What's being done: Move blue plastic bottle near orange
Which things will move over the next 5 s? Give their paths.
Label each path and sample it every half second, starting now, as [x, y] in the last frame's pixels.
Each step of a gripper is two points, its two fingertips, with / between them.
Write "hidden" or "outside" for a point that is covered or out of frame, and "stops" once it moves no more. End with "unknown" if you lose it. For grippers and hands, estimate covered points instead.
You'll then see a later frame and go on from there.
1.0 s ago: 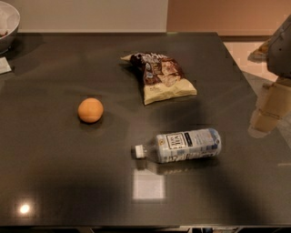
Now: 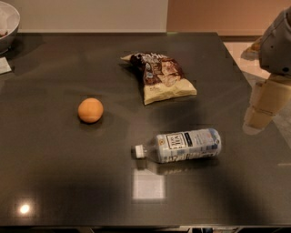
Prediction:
blue-labeled plastic bottle: [181, 146] [181, 146] [181, 146] [181, 146] [181, 146] [179, 146] [176, 143] [166, 134] [156, 123] [143, 120] [129, 121]
robot gripper: [249, 131]/[244, 56] [224, 142]/[210, 70] [207, 156]/[185, 85] [202, 165]/[176, 97] [200, 170]/[171, 104] [192, 161]/[176, 122] [186, 155]/[176, 127] [177, 145]/[166, 117] [167, 136]/[156, 108] [155, 132]/[144, 105] [142, 132]/[130, 106]

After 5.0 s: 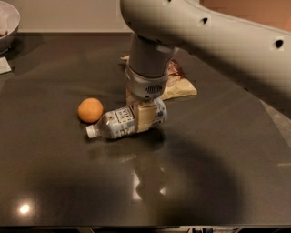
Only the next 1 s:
blue-labeled plastic bottle: [129, 121] [122, 122] [119, 122]
robot gripper: [142, 132]/[130, 106] [134, 133]/[124, 108] [130, 133]/[121, 108]

